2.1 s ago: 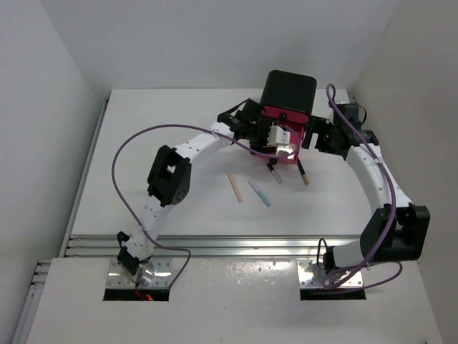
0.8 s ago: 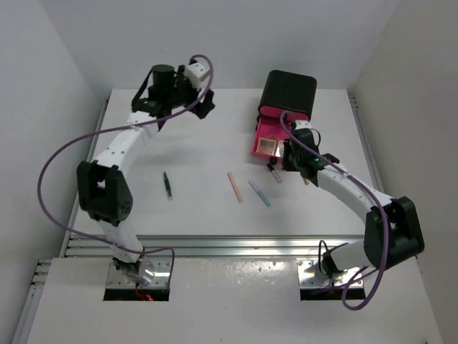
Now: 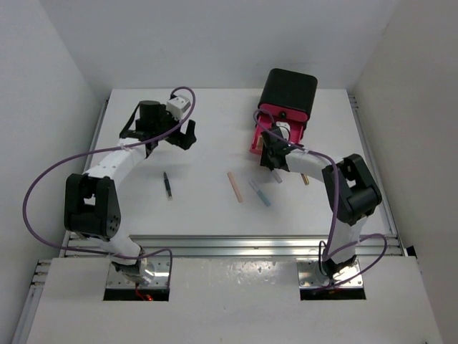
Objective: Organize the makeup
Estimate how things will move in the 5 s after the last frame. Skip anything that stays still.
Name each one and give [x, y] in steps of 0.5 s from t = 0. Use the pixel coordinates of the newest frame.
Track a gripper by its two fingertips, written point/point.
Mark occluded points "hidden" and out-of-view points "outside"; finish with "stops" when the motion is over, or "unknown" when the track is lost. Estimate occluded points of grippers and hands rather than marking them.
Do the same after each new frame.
pink drawer with black knob: [276, 138] [276, 137] [280, 129] [284, 119] stops
pink drawer with black knob: hidden hidden hidden [282, 127] [282, 127] [282, 127] [282, 127] [282, 127] [282, 128] [281, 133] [278, 139]
square tan makeup compact: [265, 144] [265, 143] [268, 133] [273, 118] hidden hidden hidden hidden hidden hidden hidden
robot's left gripper: [178, 128]/[196, 139] [177, 130]/[195, 141] [177, 129]/[195, 141] [176, 129]/[194, 141] [176, 129]/[194, 141] [176, 131]/[194, 143] [175, 134]/[193, 145] [174, 133]/[192, 144] [174, 132]/[192, 144] [173, 135]/[191, 146] [170, 146]/[188, 157]
robot's right gripper: [266, 161]/[275, 162] [269, 160]/[275, 161] [271, 146]/[278, 147] [276, 132]/[283, 133] [279, 126]/[285, 127] [270, 133]/[286, 136] [277, 130]/[288, 135] [277, 129]/[286, 133] [279, 131]/[285, 133] [275, 144]/[280, 146] [272, 151]/[278, 153]

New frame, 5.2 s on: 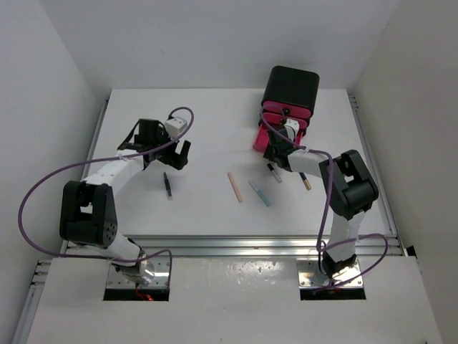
dark eyeliner pen: [167, 186] [167, 186] [167, 181] [186, 149] hidden hidden [281, 153] [281, 153] [281, 153] hidden hidden
black and gold makeup pen: [303, 176] [303, 176] hidden [303, 176] [303, 176] [303, 176] [303, 176] [307, 177] [312, 180] hidden [279, 148]
robot's left gripper: [169, 151]/[187, 161] [154, 176]/[175, 182] [165, 183]/[169, 183] [202, 134]/[203, 135] [271, 128]/[271, 130] [277, 127]/[278, 146] [258, 95]/[267, 115] [218, 120]/[228, 136] [190, 140]/[203, 153] [180, 152]/[196, 164] [178, 150]/[193, 161]
robot's right gripper: [269, 153]/[278, 155] [254, 146]/[277, 147] [270, 156]/[294, 154] [298, 162]/[318, 165] [309, 170]/[328, 175] [304, 176]/[322, 180] [299, 173]/[312, 175] [305, 179]/[307, 179] [314, 161]/[316, 161] [279, 135]/[280, 134] [279, 141]/[286, 124]

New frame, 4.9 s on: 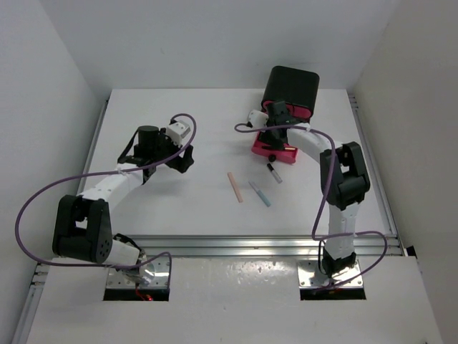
clear tube with black cap: [275, 173] [275, 173] [274, 174] [271, 176] hidden hidden hidden [272, 147] hidden [272, 148] hidden
light blue makeup stick: [260, 193] [260, 193] [260, 193] [260, 193] [260, 193] [259, 194] [258, 195] [262, 191] hidden [277, 139] hidden
robot's right gripper: [279, 141]/[286, 125] [270, 172]/[279, 163] [273, 180]/[279, 175] [272, 178]/[272, 177] [277, 132]/[279, 127] [273, 139]/[284, 122] [254, 202]/[265, 190] [266, 195]/[266, 195] [277, 130]/[277, 129] [276, 137]/[287, 120] [224, 179]/[239, 165]

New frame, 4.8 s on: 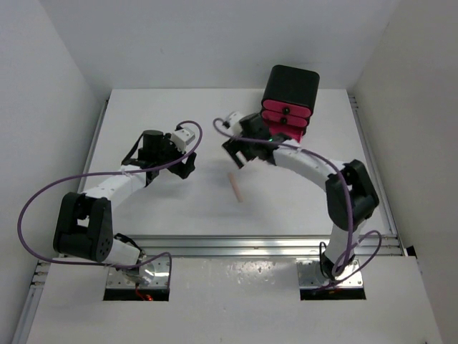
pink drawer with black knob: [277, 143] [277, 143] [277, 143] [277, 143] [277, 142] [278, 141] [279, 139] [280, 135] [282, 130] [284, 125] [284, 125]
robot's right gripper: [237, 159]/[254, 144] [233, 186]/[237, 183] [252, 158]/[253, 157] [274, 139]/[278, 126] [276, 139]/[291, 134] [271, 162]/[284, 165] [270, 156]/[281, 159] [274, 151]/[280, 153] [279, 138]/[285, 139] [281, 130]/[287, 130] [276, 139]/[295, 142]

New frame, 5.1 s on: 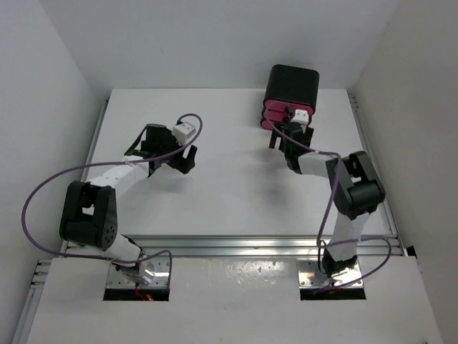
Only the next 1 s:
robot's left gripper: [180, 154]/[195, 164] [178, 166]/[194, 174] [186, 169]/[203, 179]
robot's right gripper: [276, 138]/[298, 142] [336, 179]/[357, 195] [340, 194]/[361, 212]

